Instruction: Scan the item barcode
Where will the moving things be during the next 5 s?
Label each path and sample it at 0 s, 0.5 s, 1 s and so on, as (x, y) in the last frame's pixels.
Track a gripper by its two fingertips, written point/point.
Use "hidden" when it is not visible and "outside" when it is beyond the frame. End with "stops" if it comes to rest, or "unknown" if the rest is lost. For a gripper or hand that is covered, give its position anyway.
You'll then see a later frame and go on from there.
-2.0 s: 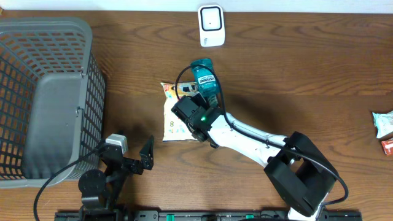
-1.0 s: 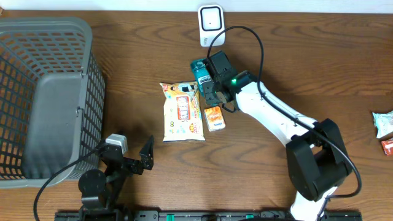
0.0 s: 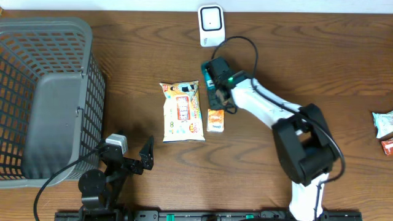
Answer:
teal mouthwash bottle: (211, 85) (236, 100) (236, 106) (239, 114) (244, 127) (242, 140) (242, 140) (240, 141) (240, 142) (242, 148) (246, 156)
robot's right gripper: (217, 103)/(223, 102) (236, 108)/(243, 107) (239, 111)/(246, 111) (246, 114)/(252, 115) (250, 122)/(259, 124) (247, 110)/(269, 111) (228, 144)/(255, 138) (231, 158)/(257, 151) (232, 151)/(254, 146) (236, 147)/(247, 145) (248, 160)/(257, 159)

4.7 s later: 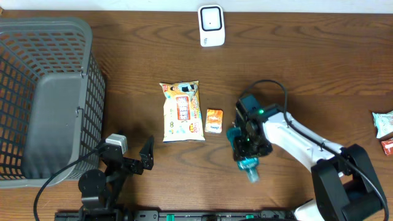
teal mouthwash bottle: (244, 153) (247, 158) (251, 163) (255, 168) (255, 168) (253, 168) (248, 168) (239, 152) (241, 152) (243, 151) (247, 153)
robot's right gripper: (237, 158)/(250, 155) (242, 153)/(261, 150) (240, 154)/(269, 151) (258, 152)/(289, 154) (242, 169)/(271, 177) (237, 179)/(266, 184) (237, 177)/(258, 182) (231, 155)/(249, 161) (224, 155)/(241, 160) (231, 153)/(248, 161) (249, 159)/(267, 167)

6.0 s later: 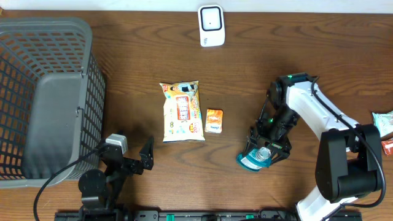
teal mouthwash bottle: (255, 159) (256, 159) (257, 160) (257, 160) (257, 160) (257, 160) (257, 160) (257, 160) (257, 160) (256, 161) (253, 151)
robot's right gripper: (245, 157)/(265, 165) (243, 141)/(271, 150) (261, 108)/(295, 109) (244, 151)/(273, 139) (247, 156)/(279, 143) (244, 159)/(274, 148) (243, 163)/(267, 155) (244, 165)/(266, 158) (243, 165)/(267, 158) (252, 161)/(262, 158) (250, 151)/(258, 149)

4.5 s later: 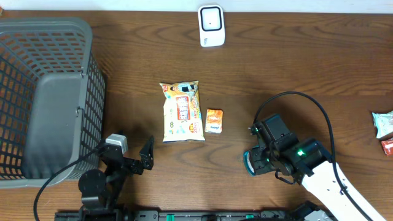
teal mouthwash bottle: (256, 161) (253, 151) (226, 136) (221, 128) (217, 122) (231, 117) (248, 110) (255, 108) stops
robot's right gripper: (252, 161)/(262, 158) (250, 151)/(258, 149) (226, 136)/(233, 133) (227, 114)/(230, 109) (225, 122)/(226, 116) (241, 112)/(248, 109) (246, 107)/(254, 105) (253, 103)/(261, 100) (250, 102)/(259, 100) (244, 104)/(264, 98) (245, 104)/(264, 98)

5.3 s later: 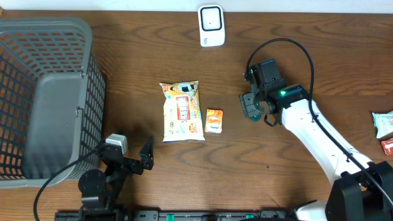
robot's right gripper: (245, 104)/(264, 98) (240, 97)/(270, 89) (242, 98)/(269, 91) (245, 101)/(266, 96) (254, 96)/(263, 94) (253, 95)/(263, 93) (251, 96)/(267, 93) (250, 96)/(269, 93) (251, 96)/(268, 94) (257, 97)/(265, 96) (248, 105)/(256, 105)

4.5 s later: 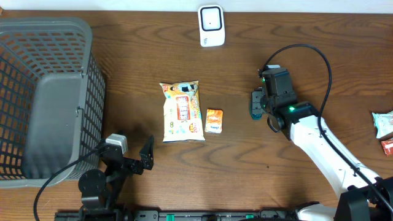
teal mouthwash bottle: (257, 106) (254, 110) (248, 115) (247, 115) (252, 95) hidden (228, 8) (219, 9) (207, 11) (226, 14) (290, 27)
robot's right gripper: (256, 97)/(265, 96) (249, 103)/(256, 103) (249, 106)/(256, 105) (240, 113)/(246, 111) (253, 85)/(261, 84) (233, 39)/(242, 36) (220, 5)/(226, 1) (204, 9)/(208, 4) (196, 7)/(200, 3) (210, 6)/(214, 3) (283, 13)/(287, 9)

